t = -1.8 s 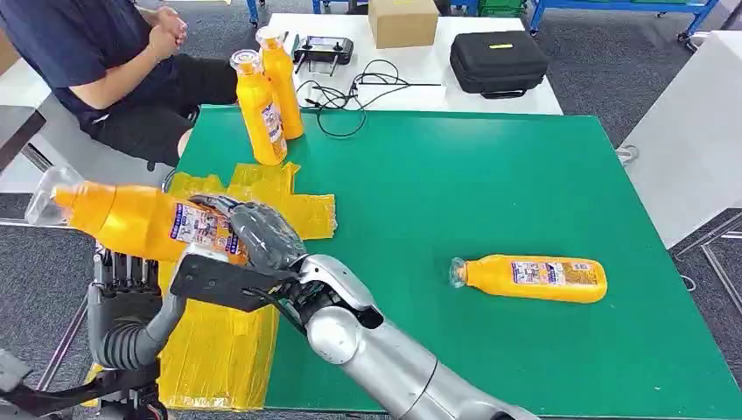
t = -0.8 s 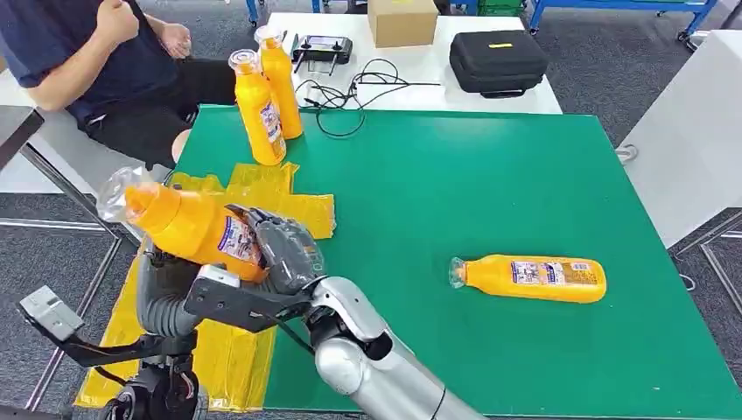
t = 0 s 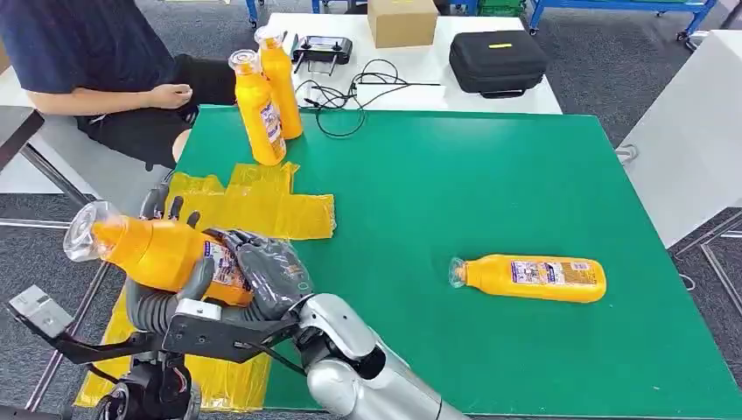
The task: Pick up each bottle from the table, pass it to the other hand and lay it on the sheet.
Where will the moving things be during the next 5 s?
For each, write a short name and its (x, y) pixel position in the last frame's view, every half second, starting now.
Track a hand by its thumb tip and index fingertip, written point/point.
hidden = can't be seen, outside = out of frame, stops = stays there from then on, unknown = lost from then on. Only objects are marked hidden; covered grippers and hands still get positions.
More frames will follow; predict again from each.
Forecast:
orange detergent bottle: (167, 256) (86, 309) (37, 355) (134, 297) (104, 289) (89, 281) (139, 275) (188, 269) (232, 271) (236, 270) (245, 270)
left robot hand: (209, 260)/(195, 213) (112, 303)/(116, 269) (20, 345)/(32, 313) (144, 283)/(144, 260) (123, 296)/(121, 265) (117, 304)/(112, 266) (170, 291)/(164, 250) (222, 279)/(216, 234) (271, 276)/(263, 223) (275, 278)/(260, 218) (274, 285)/(263, 229)
right robot hand: (216, 298)/(205, 231) (145, 346)/(119, 274) (116, 392)/(63, 312) (238, 302)/(241, 226) (283, 275)/(288, 196) (326, 252)/(332, 171) (358, 248)/(362, 170) (390, 244)/(392, 169) (414, 240)/(415, 168) (412, 238)/(412, 165) (410, 230)/(410, 160)
human hand on the left: (183, 86)/(191, 93) (169, 60)/(179, 70) (185, 31)/(198, 39) (195, 96)/(204, 103) (176, 58)/(186, 67) (161, 27)/(171, 39) (159, 31)/(169, 43) (157, 35)/(167, 47) (151, 20)/(162, 32) (180, 60)/(187, 70) (188, 50)/(204, 63)
human hand on the right: outside (173, 56)/(180, 70) (189, 37)/(195, 51) (176, 9)/(187, 23) (187, 28)/(196, 41) (195, 42)/(204, 55) (193, 35)/(202, 51) (191, 28)/(200, 46) (185, 32)/(195, 51) (189, 20)/(198, 37) (169, 32)/(176, 49)

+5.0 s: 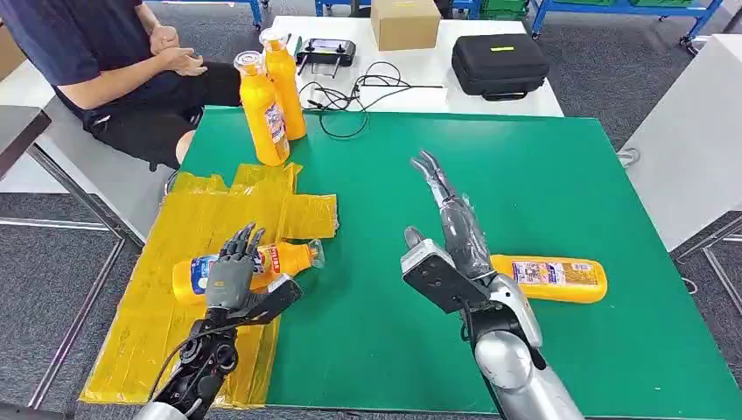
orange detergent bottle: (531, 277) (531, 277) (531, 277) (532, 277) (533, 276) (538, 273) (547, 279) (545, 281) (524, 266) (382, 187) (269, 172)
left robot hand: (274, 285)/(263, 229) (190, 276)/(178, 219) (106, 268)/(92, 209) (55, 267)/(37, 204) (52, 278)/(27, 206) (49, 284)/(20, 205) (52, 293)/(25, 212) (50, 302)/(21, 222) (21, 318)/(4, 268) outside (29, 310)/(2, 290)
right robot hand: (410, 230)/(410, 160) (443, 250)/(447, 184) (476, 270)/(483, 207) (502, 282)/(509, 223) (516, 284)/(522, 226) (532, 287)/(534, 239) (550, 299)/(555, 252) (556, 304)/(566, 261) (536, 290)/(547, 254) (409, 226)/(413, 176) (311, 222)/(313, 154)
human hand on the left: (188, 50)/(204, 63) (179, 36)/(193, 48) (171, 22)/(183, 34) (166, 19)/(176, 31) (165, 33)/(174, 43) (151, 15)/(161, 27) (176, 58)/(186, 69) (190, 46)/(203, 57) (150, 26)/(163, 38) (166, 54)/(175, 65) (175, 36)/(192, 46)
human hand on the right: (169, 32)/(176, 49) (179, 28)/(187, 46) (189, 24)/(199, 42) (196, 18)/(206, 36) (199, 8)/(209, 23) (199, 20)/(209, 36) (193, 22)/(200, 34) (161, 22)/(155, 39) (186, 26)/(192, 42) (187, 19)/(197, 33) (160, 13)/(169, 28)

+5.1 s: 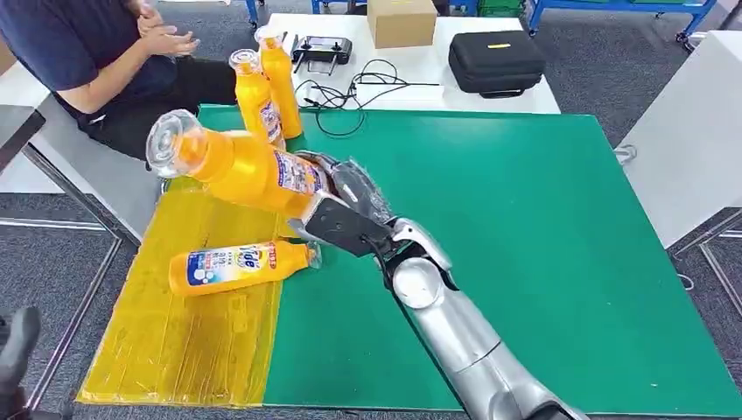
orange detergent bottle: (241, 267) (241, 267) (232, 261) (224, 255) (171, 168) (190, 93) (225, 81) stops
orange detergent bottle: (249, 173) (268, 175) (237, 193) (207, 210) (190, 231) (189, 239) (185, 243) (177, 239) (169, 227) (217, 248) (263, 265)
left robot hand: (29, 310)/(2, 290) (211, 242)/(187, 186) (213, 248)/(188, 186) (216, 253)/(189, 186) (215, 263)/(208, 194) (220, 260)/(225, 204) (225, 256)/(228, 213) (213, 252)/(208, 210) (194, 243)/(173, 199) (240, 264)/(227, 219) (281, 279)/(279, 234)
right robot hand: (294, 225)/(297, 153) (304, 237)/(313, 171) (285, 249)/(291, 184) (266, 261)/(269, 197) (252, 273)/(249, 210) (245, 275)/(239, 216) (242, 278)/(233, 219) (289, 274)/(282, 205) (370, 263)/(369, 178) (397, 261)/(391, 173) (400, 260)/(387, 173)
human hand on the left: (175, 29)/(195, 39) (148, 21)/(161, 31) (152, 111)/(156, 128) (155, 202)/(151, 226) (153, 169)/(163, 191) (193, 113)/(208, 130) (173, 45)/(186, 59) (154, 14)/(169, 26) (175, 28)/(191, 39) (159, 15)/(175, 28) (156, 27)/(173, 42)
human hand on the right: (154, 12)/(162, 27) (184, 36)/(195, 53) (188, 52)/(197, 68) (192, 68)/(199, 82) (192, 67)/(198, 81) (189, 56)/(195, 70) (194, 37)/(203, 52) (184, 23)/(191, 40) (157, 15)/(162, 33) (168, 13)/(177, 31) (173, 11)/(183, 26)

